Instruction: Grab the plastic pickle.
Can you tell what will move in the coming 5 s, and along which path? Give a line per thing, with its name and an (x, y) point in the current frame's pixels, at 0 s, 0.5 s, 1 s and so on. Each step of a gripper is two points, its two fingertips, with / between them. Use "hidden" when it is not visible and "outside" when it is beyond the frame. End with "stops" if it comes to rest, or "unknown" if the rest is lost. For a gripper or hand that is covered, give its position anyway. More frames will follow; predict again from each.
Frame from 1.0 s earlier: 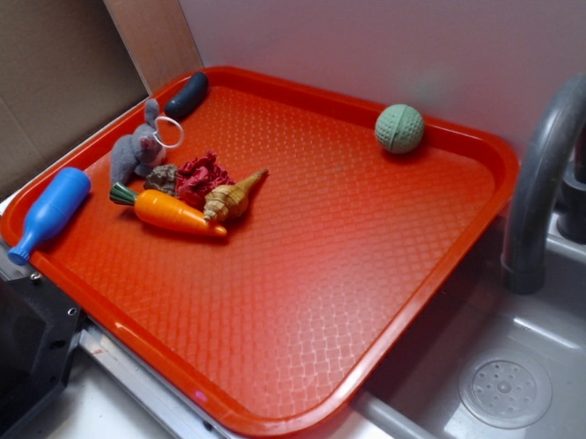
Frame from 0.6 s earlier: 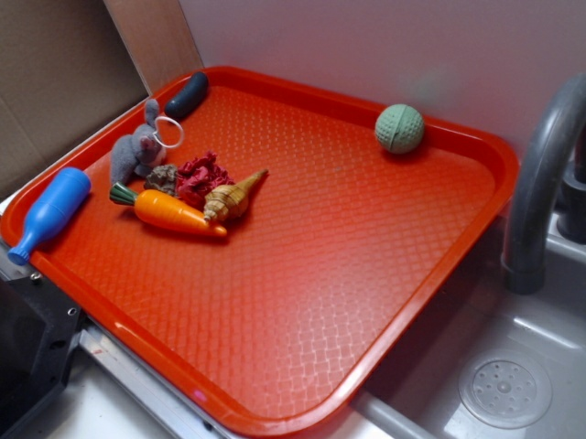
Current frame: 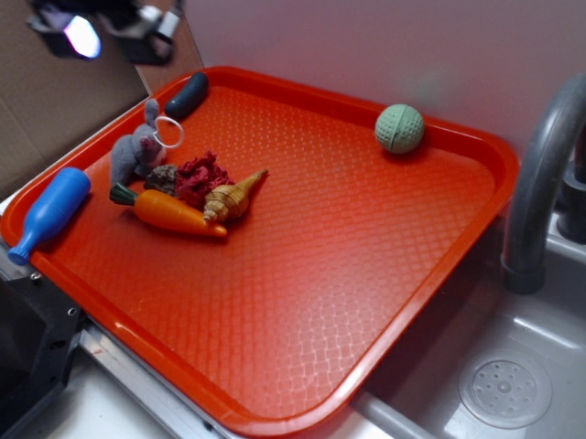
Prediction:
dark green plastic pickle: (187, 96) (187, 96) (187, 96) (187, 95) (187, 94) (191, 94) (194, 96) (197, 99) (196, 103) (182, 121) (159, 156)
gray plush bunny: (138, 148) (138, 148) (139, 149) (138, 149) (138, 149) (138, 149) (138, 149) (138, 149) (138, 149) (132, 159) (113, 187)
orange toy carrot: (169, 212) (169, 212) (169, 212) (169, 212) (169, 212) (169, 212) (169, 212) (169, 212) (169, 212) (167, 214) (158, 221)
robot's right gripper: (68, 38)/(131, 39) (128, 106)/(181, 114) (142, 114)/(188, 128) (148, 103)/(191, 120) (154, 89)/(197, 106) (159, 84)/(205, 98) (168, 83)/(214, 98) (183, 96)/(214, 107) (181, 109)/(206, 117) (176, 114)/(200, 125) (174, 129)/(196, 141)

